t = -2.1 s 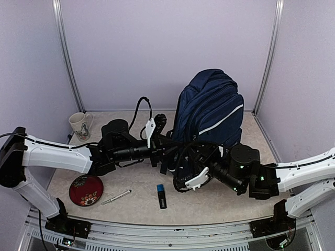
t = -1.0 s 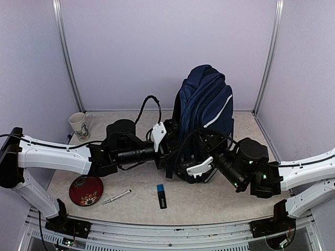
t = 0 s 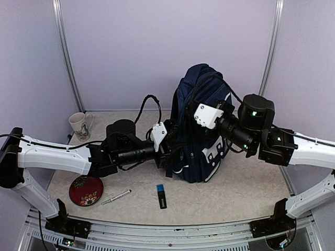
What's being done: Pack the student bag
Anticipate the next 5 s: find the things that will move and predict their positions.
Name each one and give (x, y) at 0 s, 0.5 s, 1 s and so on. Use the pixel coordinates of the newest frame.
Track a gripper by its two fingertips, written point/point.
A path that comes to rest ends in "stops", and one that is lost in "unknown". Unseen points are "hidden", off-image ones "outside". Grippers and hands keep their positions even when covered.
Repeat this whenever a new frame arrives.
navy blue backpack: (201, 124) (202, 125) (202, 126) (202, 127) (201, 128) (201, 129) (201, 129) (201, 129) (197, 125) (191, 119) (190, 119)
robot's left gripper: (185, 144)/(186, 144) (182, 143)/(186, 152) (187, 94)/(201, 111) (191, 103)/(193, 104) (185, 107)/(186, 108) (189, 110)/(190, 112) (191, 107)/(193, 109) (192, 108)/(193, 110) (189, 105)/(191, 107) (168, 93)/(169, 94) (165, 96)/(166, 98)
robot's right gripper: (196, 104)/(196, 104) (218, 89)/(218, 89) (218, 90)/(218, 90) (230, 87)/(230, 87) (244, 98)/(244, 98) (241, 93)/(241, 93) (241, 99)/(242, 100) (248, 110)/(253, 113) (214, 108)/(217, 100) (160, 178)/(176, 167) (149, 199)/(166, 188)

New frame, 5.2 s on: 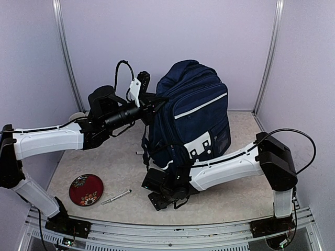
navy blue backpack: (190, 119) (191, 119) (191, 119) (191, 123) (191, 124) (191, 124) (193, 125) (195, 127) (196, 128) stops
black highlighter with blue cap: hidden (163, 195) (162, 189) (189, 102) (197, 77) (198, 81) (202, 94) (207, 111) (210, 124) hidden hidden
robot's left gripper: (165, 97)/(166, 98) (165, 97)/(167, 98) (166, 97)/(167, 99) (168, 99)/(169, 100) (173, 99)/(174, 101) (175, 100)/(176, 102) (176, 102)/(177, 103) (181, 103)/(182, 104) (183, 105)/(184, 106) stops
robot's right gripper: (155, 202)/(170, 193) (163, 197)/(167, 194) (163, 192)/(166, 188) (191, 101)/(194, 97) (196, 78)/(200, 75) (198, 82)/(202, 78) (205, 101)/(208, 97) (214, 117)/(216, 111) (212, 123)/(215, 98) (221, 93)/(229, 67) (220, 91)/(225, 73)

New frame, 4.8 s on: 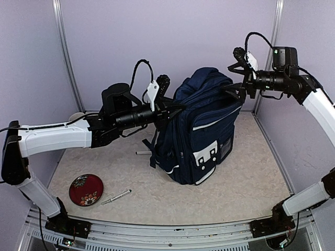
white pen with green tip: (116, 197) (116, 197) (116, 197) (116, 197) (119, 201) (121, 206) (122, 213) (126, 198) (152, 137) (210, 98) (216, 104)
robot's left gripper: (183, 105)/(185, 106) (184, 106)/(186, 109) (151, 108)/(166, 117) (118, 180)/(133, 181) (119, 193)/(129, 195) (126, 201)/(134, 204) (123, 211)/(128, 214) (121, 206)/(122, 207) (161, 117)/(163, 118) (220, 86)/(222, 87) (212, 94)/(230, 112)
robot's right gripper: (222, 89)/(229, 69) (220, 86)/(220, 86) stops

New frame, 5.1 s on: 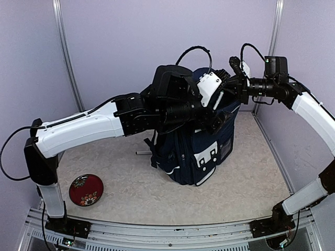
white marker with red cap: (149, 153) (149, 153) (149, 153) (152, 159) (155, 163) (154, 163) (167, 124) (180, 84) (220, 105) (213, 100) (212, 102)
robot's left gripper: (211, 94)/(231, 115) (119, 92)/(137, 92) (136, 146)/(150, 148) (138, 151)/(151, 156) (140, 155)/(155, 162) (150, 162)/(153, 164) (130, 155)/(131, 156) (171, 90)/(173, 91) (216, 109)/(217, 110) (207, 102)/(209, 104) (203, 101)/(212, 110)

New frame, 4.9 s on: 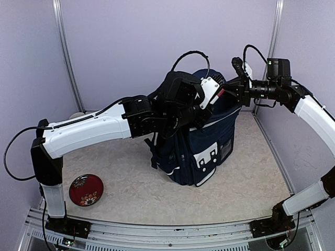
navy blue backpack: (197, 128) (197, 128) (197, 128) (197, 127) (196, 127) (194, 127) (185, 130) (179, 132) stops
robot's left gripper: (204, 101)/(211, 108) (207, 102)/(221, 118) (157, 70)/(179, 80) (175, 83)/(193, 97) (180, 94)/(196, 107) (180, 103)/(182, 105) (162, 104)/(163, 108) (158, 103)/(160, 106) (159, 104)/(161, 107) (162, 106)/(163, 109) (163, 106)/(165, 110)
robot's right gripper: (220, 88)/(221, 87) (220, 88)/(221, 87) (220, 88)/(221, 87) (221, 89)/(221, 88) (221, 88)/(221, 87) (248, 86)/(254, 82) (243, 125)/(245, 121) (228, 134)/(229, 132) (228, 131)/(231, 127) (223, 132)/(225, 130) (227, 130)/(228, 129)

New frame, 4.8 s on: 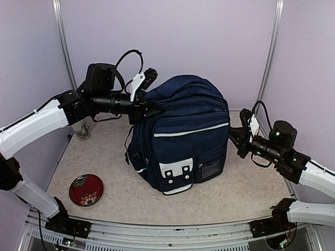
navy blue backpack: (180, 134) (180, 134) (180, 134) (181, 134) (183, 132) (186, 131) (193, 133) (199, 134) (202, 133) (211, 138) (217, 140)
robot's left gripper: (163, 107)/(165, 110) (163, 106)/(165, 110) (163, 106)/(165, 110) (164, 107)/(165, 110) (165, 106)/(167, 109) (166, 102)/(168, 104) (186, 120)/(190, 129) (187, 117)/(185, 159) (144, 60)/(156, 78) (200, 74)/(205, 106) (212, 86)/(212, 111)
robot's right gripper: (226, 131)/(227, 130) (225, 130)/(228, 126) (228, 125)/(229, 124) (230, 121)/(230, 121) (228, 105)/(228, 104) (223, 89)/(223, 88) (216, 83)/(216, 82) (221, 74)/(221, 73) (222, 75)/(222, 74) (220, 78)/(220, 78) (212, 83)/(212, 83)

